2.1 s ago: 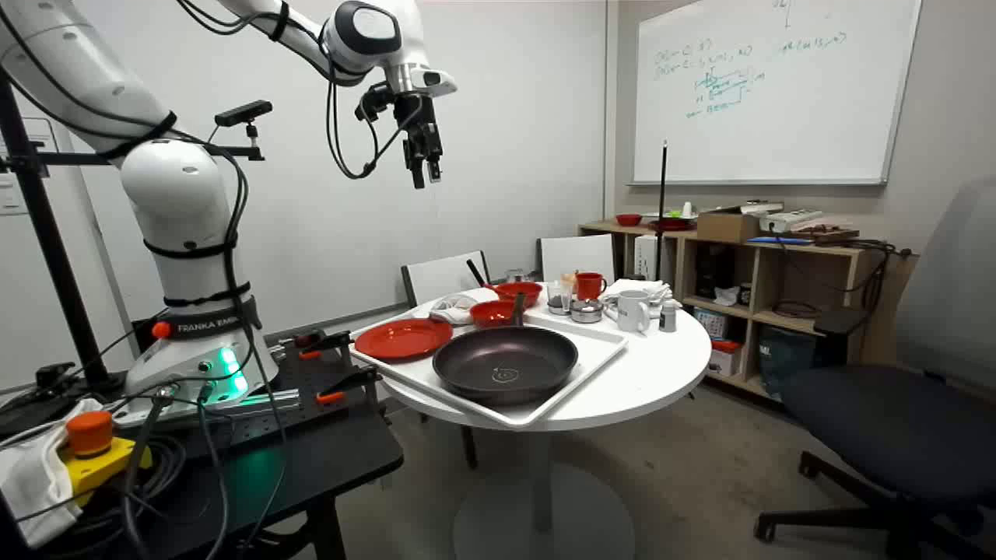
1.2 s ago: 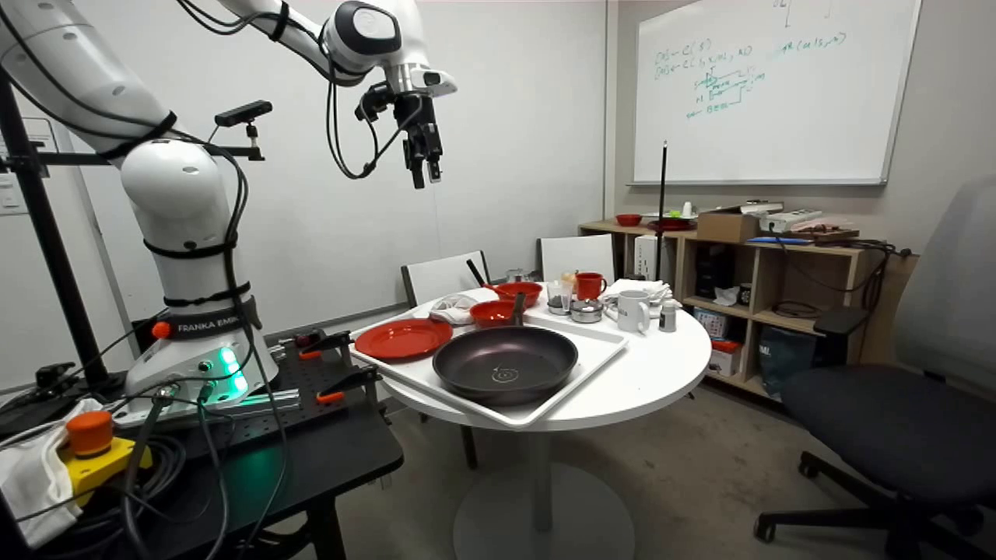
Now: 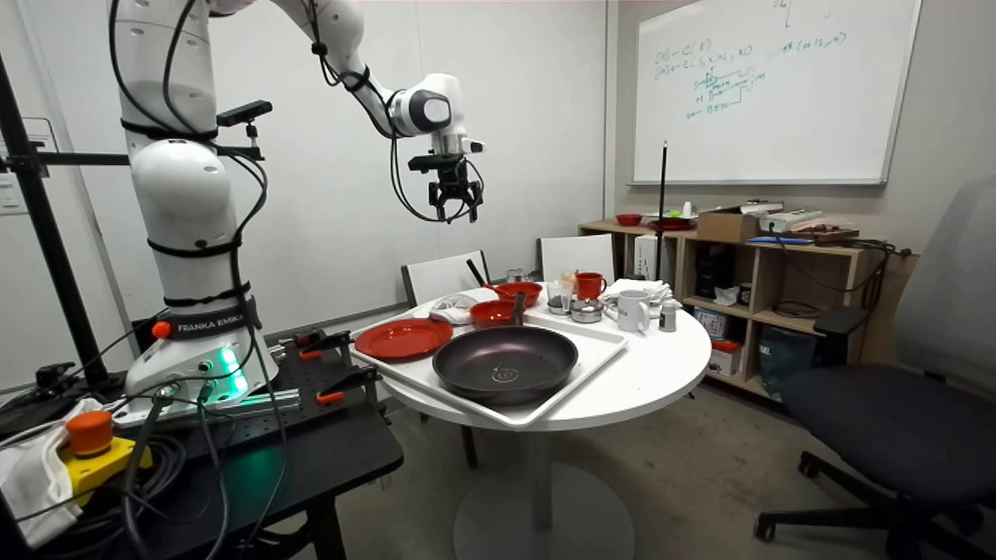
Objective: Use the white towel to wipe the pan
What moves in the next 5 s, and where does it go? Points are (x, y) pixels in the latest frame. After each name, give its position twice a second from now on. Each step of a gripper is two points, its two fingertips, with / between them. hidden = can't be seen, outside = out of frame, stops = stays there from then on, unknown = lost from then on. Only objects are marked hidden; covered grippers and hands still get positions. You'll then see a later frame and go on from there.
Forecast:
gripper: (473, 223)/(445, 223) (462, 236)/(433, 235) (464, 236)/(435, 235) (471, 257)/(441, 254) (460, 277)/(431, 272) (458, 284)/(430, 283) (455, 289)/(429, 291) (468, 297)/(443, 299) (476, 310)/(452, 311) (474, 315)/(452, 316) (467, 314)/(459, 314)

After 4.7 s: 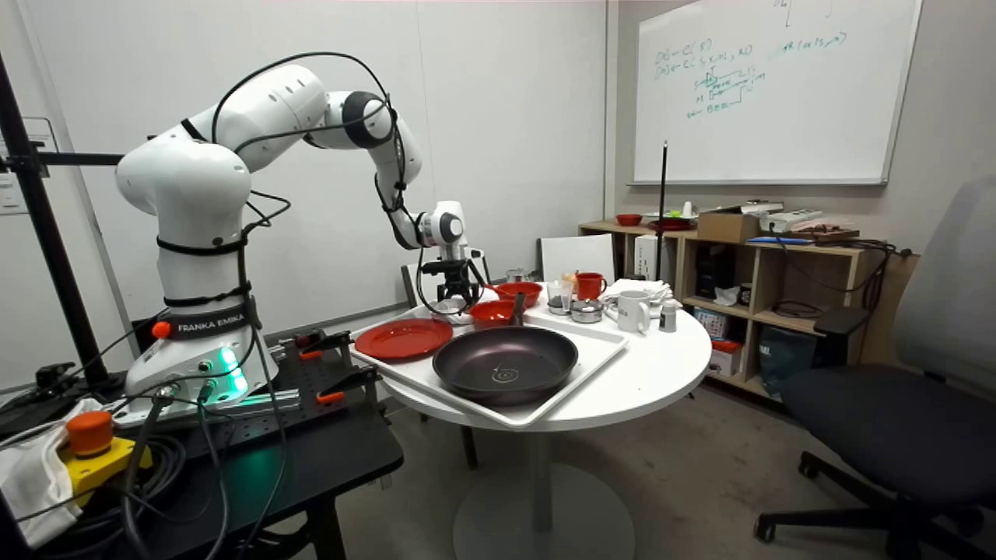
white towel with red stripes: (462, 306) (460, 306) (448, 302) (445, 273) (455, 261) (476, 274) (483, 288) (483, 301) (488, 307) (498, 307) (508, 308)
gripper: (471, 316)/(453, 316) (465, 313)/(460, 313) (454, 302)/(451, 302) (452, 263)/(449, 263) (465, 254)/(462, 253) (485, 268)/(482, 266) (495, 298)/(493, 295) (485, 306)/(483, 303) (486, 305)/(485, 302) (493, 307)/(491, 304) (518, 310)/(517, 307)

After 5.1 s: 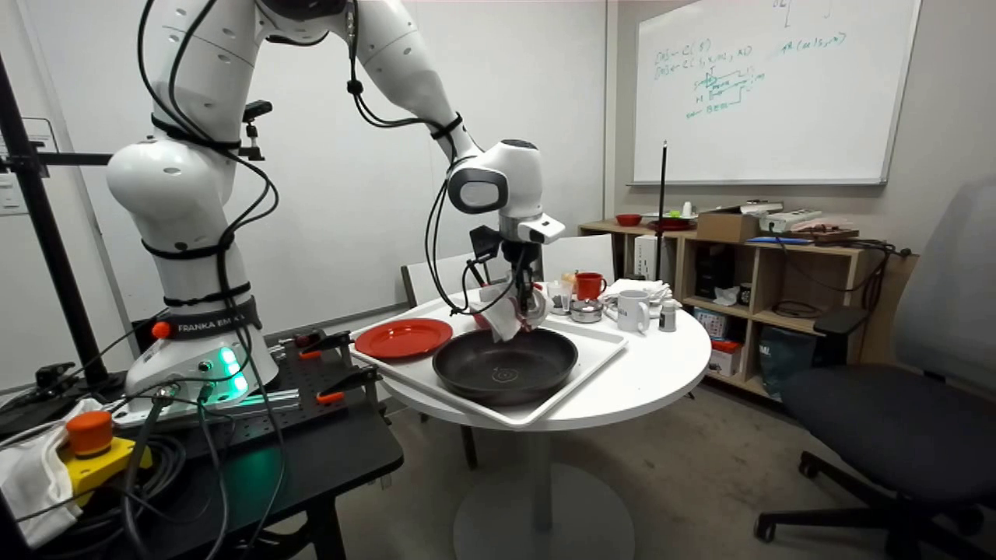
white towel with red stripes: (510, 308) (517, 321) (518, 329) (517, 335) (513, 340) (498, 360) (525, 363) (543, 359) (542, 352) (520, 350) (503, 357)
gripper: (524, 311)/(522, 309) (534, 325)/(533, 323) (533, 333)/(533, 331) (532, 338)/(532, 336) (528, 343)/(527, 341) (509, 364)/(508, 362) (540, 368)/(539, 366) (568, 366)/(567, 364) (562, 359)/(560, 356) (533, 357)/(531, 354) (512, 363)/(510, 361)

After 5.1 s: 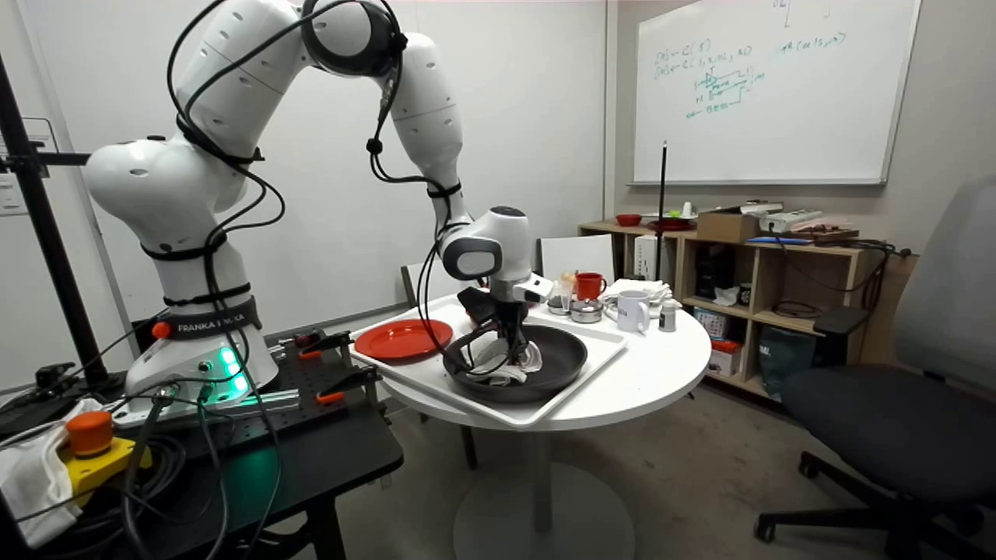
white towel with red stripes: (501, 358) (537, 358) (548, 356) (533, 347) (525, 328) (531, 331) (531, 357) (523, 360) (518, 359) (518, 356) (517, 350)
gripper: (515, 364)/(513, 362) (556, 355)/(555, 353) (563, 351)/(561, 349) (544, 348)/(542, 345) (532, 321)/(530, 318) (550, 325)/(548, 322) (545, 358)/(543, 355) (534, 367)/(533, 364) (531, 367)/(529, 365) (531, 365)/(530, 363) (524, 356)/(523, 354)

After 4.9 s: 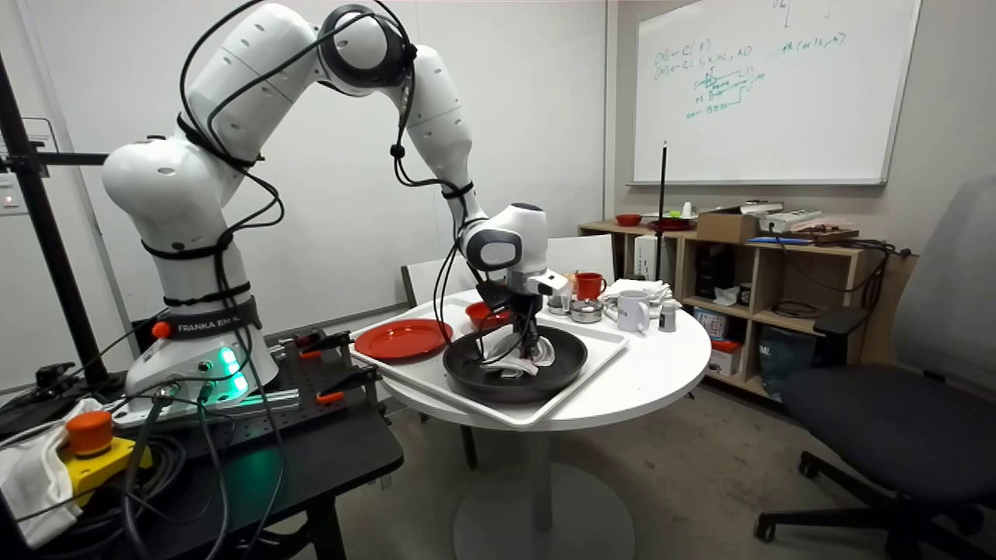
white towel with red stripes: (517, 352) (519, 346) (525, 341) (535, 334) (537, 317) (539, 300) (542, 294) (541, 320) (516, 349) (501, 352) (490, 354)
gripper: (527, 359)/(525, 356) (525, 352)/(523, 350) (539, 349)/(537, 346) (552, 335)/(549, 332) (550, 312)/(547, 309) (548, 282)/(544, 279) (548, 290)/(545, 287) (554, 316)/(552, 313) (531, 351)/(530, 349) (506, 361)/(504, 359) (500, 360)/(498, 359)

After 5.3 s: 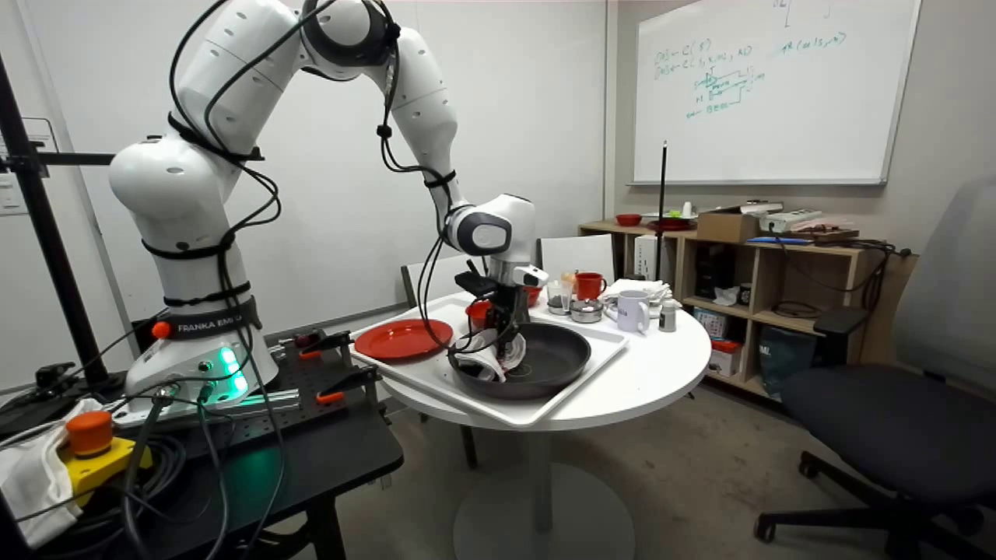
white towel with red stripes: (490, 353) (495, 347) (499, 347) (499, 347) (499, 347) (498, 347) (502, 343) (508, 340) (516, 337) (521, 336) (524, 336)
gripper: (500, 357)/(498, 355) (502, 350)/(499, 348) (508, 353)/(505, 350) (509, 355)/(507, 353) (506, 361)/(503, 359) (506, 359)/(503, 356) (509, 356)/(507, 354) (516, 353)/(513, 351) (526, 349)/(523, 346) (533, 346)/(530, 344) (539, 345)/(536, 342)

